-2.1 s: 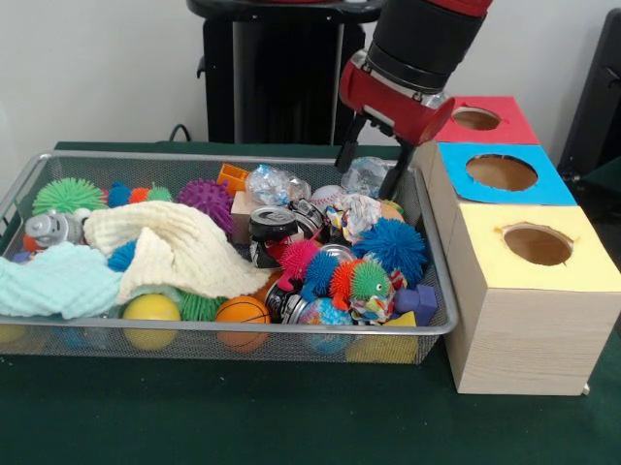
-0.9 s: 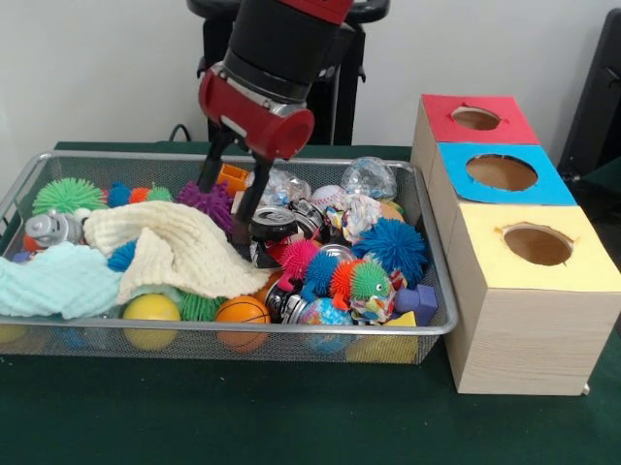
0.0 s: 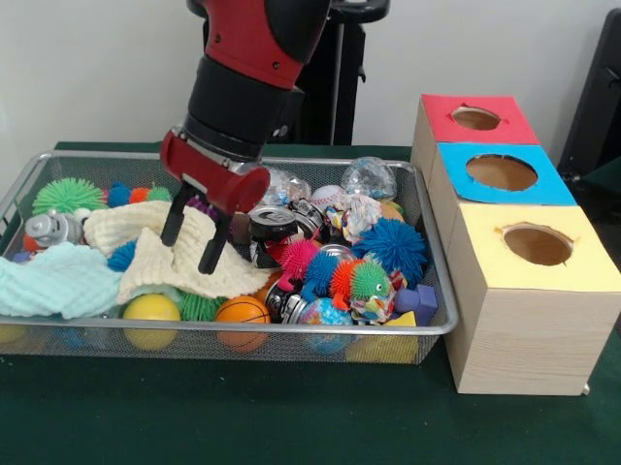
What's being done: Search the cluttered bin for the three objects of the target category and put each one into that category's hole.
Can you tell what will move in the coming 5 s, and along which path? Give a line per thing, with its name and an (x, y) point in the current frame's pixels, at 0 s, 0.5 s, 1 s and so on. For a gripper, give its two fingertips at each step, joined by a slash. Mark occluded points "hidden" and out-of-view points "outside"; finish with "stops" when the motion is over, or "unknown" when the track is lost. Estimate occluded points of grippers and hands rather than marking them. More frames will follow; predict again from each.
cream cloth: (175, 250) (175, 250) (175, 253) (175, 255) (176, 257) (175, 253) (202, 232) (243, 196) (303, 141) (333, 162) (329, 209)
green spiky ball: (200, 298) (200, 298) (197, 302) (195, 303) (197, 302) (219, 286) (252, 249) (282, 203) (343, 147) (374, 161) hidden
crushed black soda can: (274, 236) (274, 236) (274, 236) (273, 237) (271, 237) (272, 237) (293, 224) (286, 231) (286, 230) (268, 234) (240, 248)
gripper: (194, 262)/(165, 242) (193, 282)/(165, 263) (193, 287)/(165, 268) (171, 288)/(171, 287) (171, 288)/(171, 288) (184, 264)/(184, 264) (220, 218)/(220, 218) (247, 171)/(247, 171) (307, 112)/(307, 112) (356, 98)/(320, 82) (355, 112)/(315, 96)

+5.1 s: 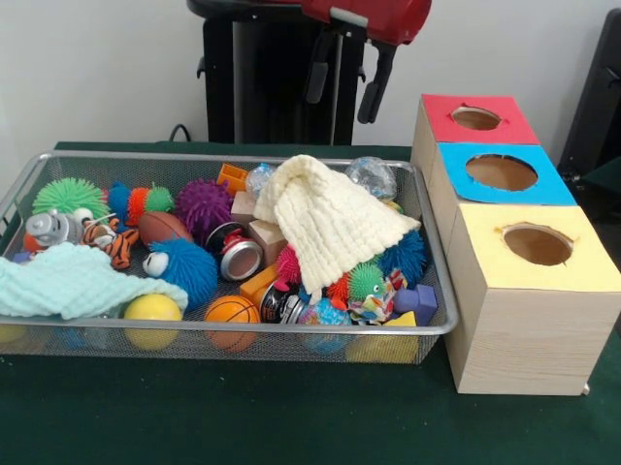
gripper: (350, 115)/(311, 99) (314, 121)/(275, 105) (280, 156)/(242, 139) (224, 184)/(189, 166) (178, 195)/(146, 177) (151, 210)/(120, 191) (142, 232)/(111, 214) (153, 268)/(123, 251) (170, 296)/(141, 280) (152, 281)/(123, 265) (114, 240)/(85, 221)

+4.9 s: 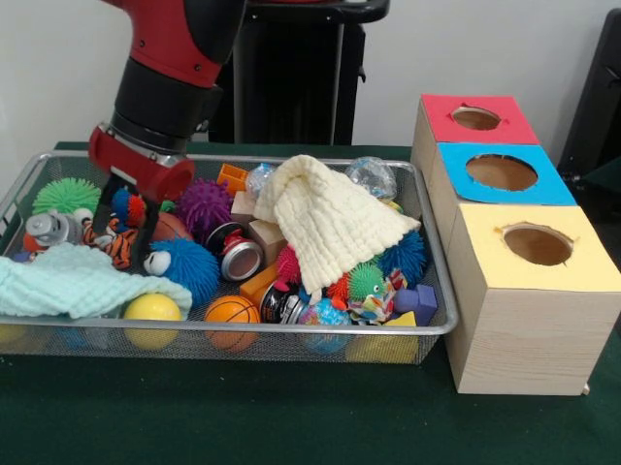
gripper: (126, 251)/(96, 233) (107, 235)/(78, 216) (94, 230)/(70, 211) (94, 222)/(72, 202) (101, 225)/(79, 206) (119, 230)/(95, 211) (135, 230)/(110, 212) (149, 241)/(123, 224) (154, 250)/(127, 233) (148, 245)/(121, 228) (132, 231)/(105, 213)

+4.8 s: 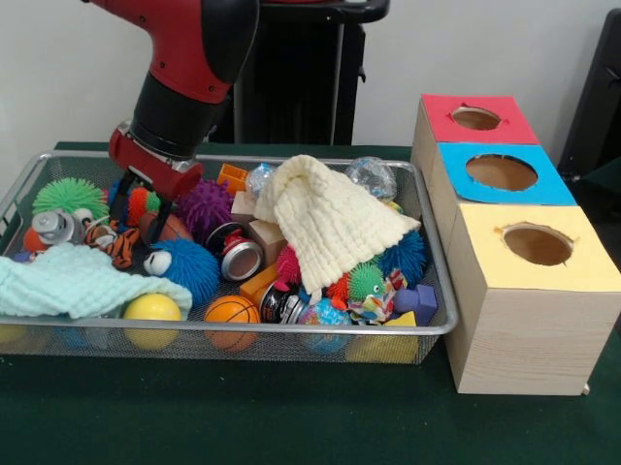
plush tiger toy: (112, 242) (112, 242) (112, 242) (112, 242) (111, 240) (109, 238) (106, 237) (98, 237) (97, 239) (102, 242) (110, 244)
gripper: (144, 240)/(117, 222) (126, 228)/(99, 209) (121, 225)/(95, 206) (127, 229)/(101, 211) (125, 231)/(100, 213) (114, 239)/(90, 221) (109, 244)/(85, 227) (109, 237)/(84, 219) (107, 232)/(81, 213) (111, 233)/(85, 214) (118, 238)/(92, 219)

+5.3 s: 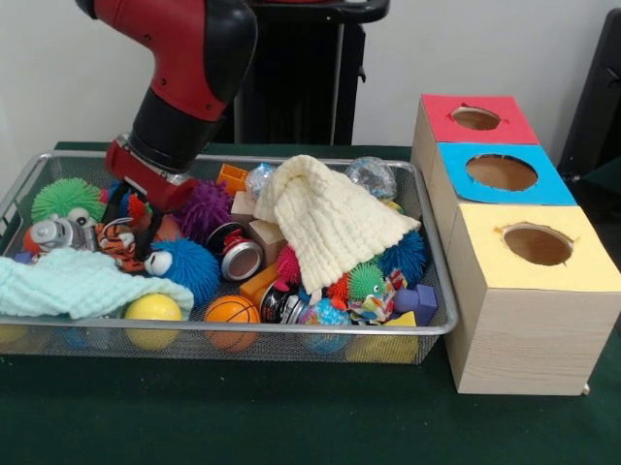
plush tiger toy: (118, 246) (118, 255) (117, 260) (110, 263) (103, 264) (105, 259) (113, 249) (115, 236) (106, 216) (124, 188) (152, 165)
light blue cloth: (74, 287) (74, 287) (74, 287) (74, 287) (74, 286) (75, 285) (80, 283) (87, 280) (89, 273) (96, 265) (89, 288)
gripper: (128, 244)/(102, 225) (133, 262)/(106, 244) (128, 272)/(100, 253) (119, 270)/(98, 254) (96, 259)/(95, 258) (94, 253)/(93, 252) (106, 239)/(105, 239) (107, 224)/(106, 223) (94, 204)/(92, 203) (116, 177)/(115, 176) (141, 150)/(140, 149)

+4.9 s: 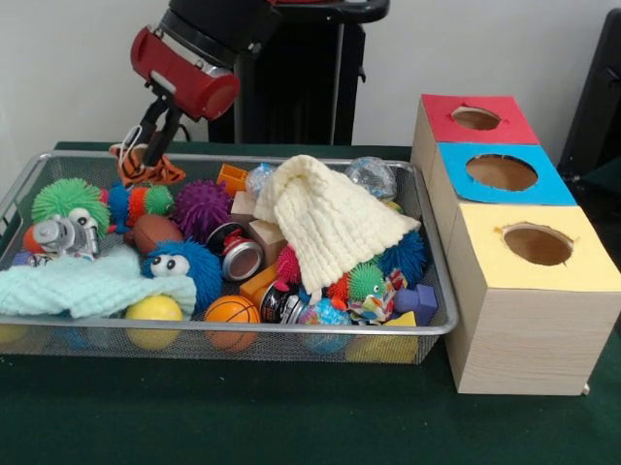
plush tiger toy: (146, 167) (179, 157) (221, 155) (296, 160) (371, 158) (431, 148) (442, 128) (437, 116) (430, 109) (447, 108) (469, 111)
gripper: (133, 154)/(132, 153) (171, 141)/(170, 141) (212, 142)/(211, 141) (270, 151)/(269, 151) (372, 146)/(371, 145) (423, 136)/(422, 136) (433, 115)/(432, 114) (424, 104)/(423, 104) (418, 96)/(417, 96) (436, 98)/(435, 98) (454, 100)/(453, 99)

